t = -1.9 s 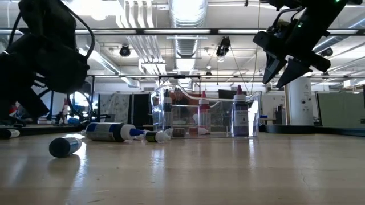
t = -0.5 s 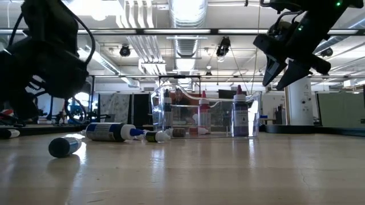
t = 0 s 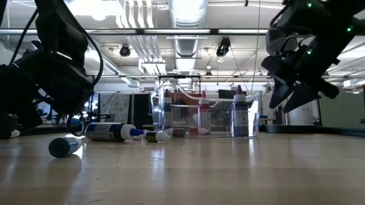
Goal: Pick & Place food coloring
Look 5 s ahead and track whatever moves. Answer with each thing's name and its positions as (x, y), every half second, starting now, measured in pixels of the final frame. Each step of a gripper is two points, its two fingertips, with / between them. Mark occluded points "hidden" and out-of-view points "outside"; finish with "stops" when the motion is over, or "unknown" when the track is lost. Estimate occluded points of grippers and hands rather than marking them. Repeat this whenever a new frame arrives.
robot's left gripper: outside outside outside outside outside outside outside outside outside/(6, 125) outside (0, 125)/outside

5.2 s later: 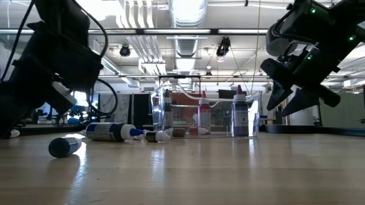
robot's left gripper: (4, 132)/outside (8, 130)/outside outside (14, 131)/(10, 136) (6, 122)/outside (3, 122)/outside (66, 128)/(75, 129) (63, 125)/(74, 127) (16, 105)/(33, 110) outside outside
robot's right gripper: (268, 110)/(281, 115) (268, 109)/(282, 116) (267, 108)/(281, 115) (267, 107)/(281, 115) (268, 107)/(281, 115) (270, 110)/(285, 118) (271, 114)/(286, 122) (274, 119)/(289, 125) (269, 120)/(278, 123) (256, 110)/(265, 114) (259, 110)/(268, 114)

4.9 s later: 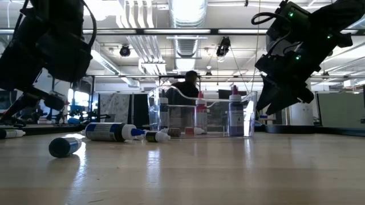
small white-capped bottle with olive label: (9, 134) (9, 134) (10, 134) (15, 134) (25, 133) (46, 132) (44, 132) (47, 132) stops
small white-capped bottle with blue label: hidden hidden hidden hidden (13, 132) (80, 106) (171, 69) (196, 122) (197, 133) stops
robot's left gripper: outside outside outside outside/(9, 140) (1, 139)/(6, 139) (78, 112)/(82, 111) (181, 55)/(184, 52) (180, 59)/(189, 50) (136, 50)/(147, 48) (66, 85)/(74, 87) (67, 114)/(63, 117)
robot's right gripper: (258, 110)/(266, 114) (270, 113)/(278, 114) (270, 113)/(278, 114) (270, 113)/(278, 114) (273, 116)/(281, 118) (279, 95)/(287, 96) (284, 85)/(291, 87) (290, 89)/(298, 91) (289, 89)/(297, 91) stops

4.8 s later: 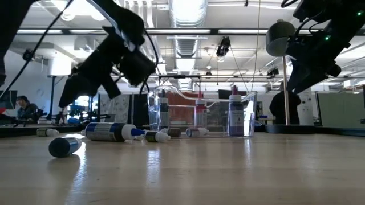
small white-capped bottle with olive label: (47, 132) (47, 132) (47, 132) (47, 132) (68, 117) (120, 78) (172, 39) (194, 104) (201, 126) (206, 130) (210, 132)
robot's left gripper: (64, 104)/(62, 109) (81, 121)/(78, 124) (44, 124)/(39, 126) (56, 131)/(52, 134) (53, 134)/(49, 137) (63, 133)/(63, 134) (164, 52)/(165, 51) (193, 60)/(198, 53) (133, 54)/(139, 52) (108, 108)/(111, 110) (114, 122)/(113, 125)
robot's right gripper: (288, 91)/(295, 92) (289, 92)/(296, 94) (292, 96)/(298, 97) (293, 98)/(300, 100) (289, 96)/(298, 99) (285, 93)/(295, 96) (278, 86)/(287, 90) (279, 88)/(288, 92) (281, 91)/(289, 94) (281, 98)/(288, 101) (282, 99)/(289, 102)

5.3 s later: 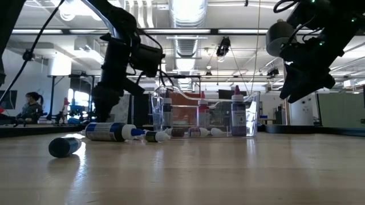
small dark food coloring bottle: hidden hidden (90, 133) hidden hidden (135, 90) (184, 76) (182, 131) stops
robot's left gripper: (104, 122)/(102, 125) (108, 125)/(107, 129) (105, 124)/(103, 127) (105, 133)/(100, 136) (105, 134)/(104, 134) (132, 93)/(132, 93) (187, 55)/(191, 50) (132, 54)/(137, 49) (88, 103)/(100, 101) (94, 119)/(109, 117) (82, 127)/(98, 126)
robot's right gripper: (282, 99)/(289, 102) (284, 106)/(291, 108) (286, 116)/(296, 118) (286, 118)/(298, 121) (286, 118)/(297, 120) (286, 118)/(297, 120) (285, 118)/(294, 119) (286, 118)/(293, 119) (282, 117)/(288, 118) stops

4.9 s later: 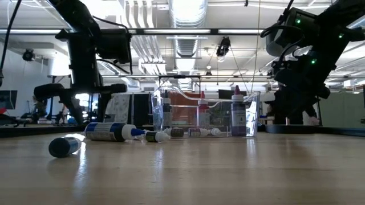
small white-capped food coloring bottle: (91, 133) (91, 133) (87, 133) (136, 95) (176, 82) (181, 124) (181, 133) stops
robot's left gripper: (86, 125)/(102, 123) (83, 134)/(95, 133) (89, 132)/(93, 132) (143, 78)/(144, 77) (165, 58)/(170, 56) (96, 98)/(97, 98) (79, 117)/(81, 116) (77, 119)/(80, 117) (90, 120)/(93, 120) (92, 134)/(92, 134) (99, 134)/(100, 134)

